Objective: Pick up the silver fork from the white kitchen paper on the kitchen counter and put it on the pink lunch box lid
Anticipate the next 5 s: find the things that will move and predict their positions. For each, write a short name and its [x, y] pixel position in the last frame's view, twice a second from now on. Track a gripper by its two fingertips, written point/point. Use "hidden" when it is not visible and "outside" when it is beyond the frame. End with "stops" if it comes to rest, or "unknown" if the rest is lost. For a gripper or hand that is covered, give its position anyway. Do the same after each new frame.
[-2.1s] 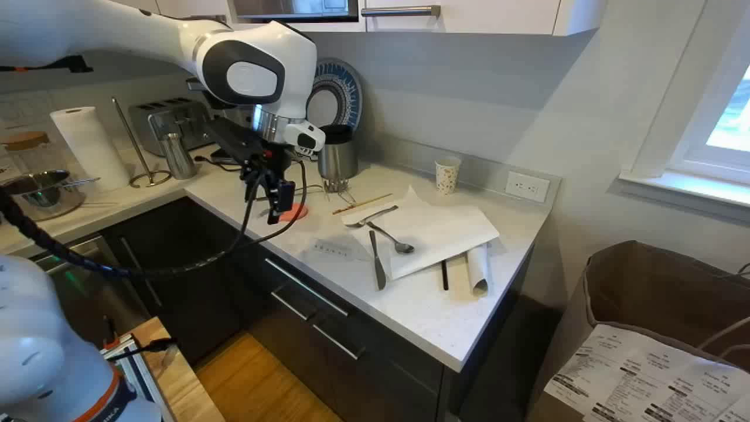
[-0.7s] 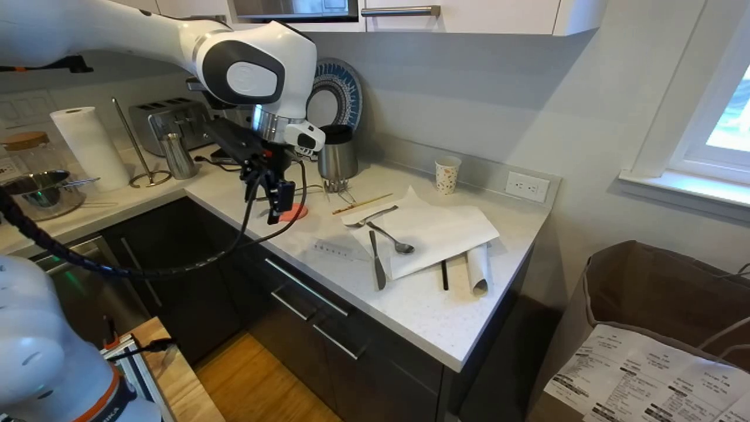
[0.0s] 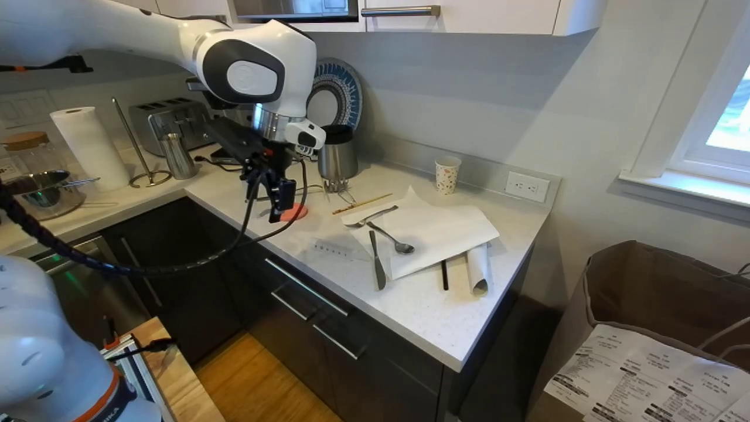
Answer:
silver fork: [371, 218] [371, 218] [371, 218] [371, 218] [371, 218] [371, 218] [371, 218] [371, 218] [371, 218] [370, 214] [357, 204]
gripper: [275, 222]/[253, 201] [309, 202]/[290, 185] [338, 204]/[321, 189] [352, 212]/[335, 199] [354, 212]/[337, 198] [364, 214]/[347, 201] [370, 218]/[352, 206] [375, 219]/[363, 210] [374, 221]/[368, 216] [370, 218]/[368, 217] [361, 209]/[359, 208]

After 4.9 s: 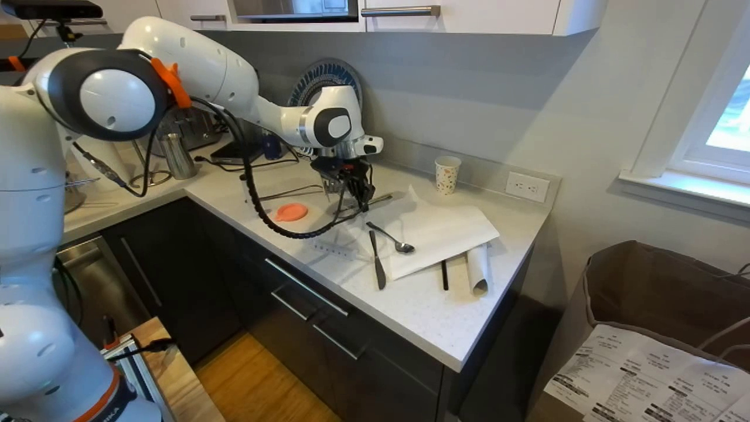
silver fork: [364, 205] [339, 201] [321, 203] [313, 204] [305, 205] [292, 203] [291, 202] [288, 204] stops
gripper: [366, 211]/[364, 210] [340, 206]/[338, 205] [324, 208]/[322, 208] [323, 208]/[321, 208] [310, 208]/[307, 209] [295, 203]/[293, 204] [295, 201]/[293, 202] [290, 204]/[288, 205] [292, 202]/[286, 204] [298, 194]/[277, 199] [290, 175]/[261, 178]

